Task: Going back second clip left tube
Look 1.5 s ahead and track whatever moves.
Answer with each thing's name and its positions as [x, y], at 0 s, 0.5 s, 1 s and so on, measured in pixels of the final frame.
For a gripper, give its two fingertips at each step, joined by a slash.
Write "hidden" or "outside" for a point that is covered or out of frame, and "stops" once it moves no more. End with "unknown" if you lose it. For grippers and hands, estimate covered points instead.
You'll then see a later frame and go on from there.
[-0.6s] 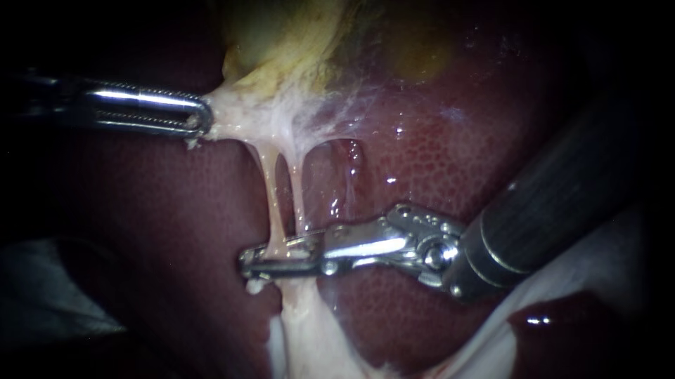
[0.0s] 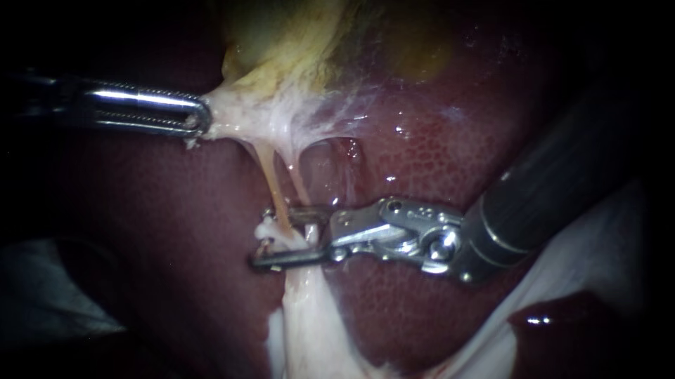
white surgical clip: [284, 236] [280, 240] [282, 250] [291, 257]
white surgical clip: [286, 255] [281, 255] [282, 263] [291, 272]
left gripper: [211, 114]/[208, 126] [208, 112]/[205, 125] [220, 116]/[216, 129] [237, 124]/[234, 137]
right gripper: [266, 214]/[252, 262] [338, 196]/[333, 253] [406, 184]/[404, 248] [413, 180]/[411, 245]

